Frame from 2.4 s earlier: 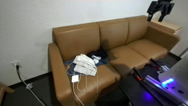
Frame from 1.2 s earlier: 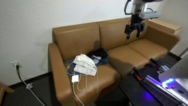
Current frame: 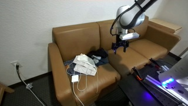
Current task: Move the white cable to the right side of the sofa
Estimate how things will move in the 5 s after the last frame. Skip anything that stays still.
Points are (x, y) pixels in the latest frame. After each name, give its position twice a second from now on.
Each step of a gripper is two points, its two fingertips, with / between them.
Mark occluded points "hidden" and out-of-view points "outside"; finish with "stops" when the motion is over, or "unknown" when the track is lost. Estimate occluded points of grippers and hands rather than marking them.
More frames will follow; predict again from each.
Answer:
black two-finger gripper: (115, 54)/(125, 52) (112, 57)/(122, 55) (110, 62)/(120, 60) (107, 72)/(116, 70) (106, 75)/(115, 72) (101, 79)/(109, 76) (97, 82)/(105, 79) (96, 85)/(103, 82) (95, 88)/(102, 85) (96, 88)/(99, 87) (98, 87)/(99, 86)

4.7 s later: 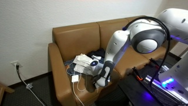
white cable: (83, 74) (84, 73) (84, 73) (85, 73) (86, 71) (86, 70) (87, 65) (88, 63) (93, 62) (101, 61) (109, 61)
black two-finger gripper: (97, 88)/(98, 87) (98, 86)/(100, 85) (99, 84)/(101, 84) (103, 77)/(104, 77) (106, 68)/(108, 67) (107, 59)/(109, 59) (108, 39)/(109, 39) (113, 32)/(115, 31) (121, 24)/(123, 24) (132, 17)/(134, 17) (143, 10)/(144, 10)

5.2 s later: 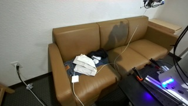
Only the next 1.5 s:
black two-finger gripper: (147, 7)/(149, 7) (147, 13)/(148, 13) (147, 19)/(148, 19) (147, 24)/(148, 24)

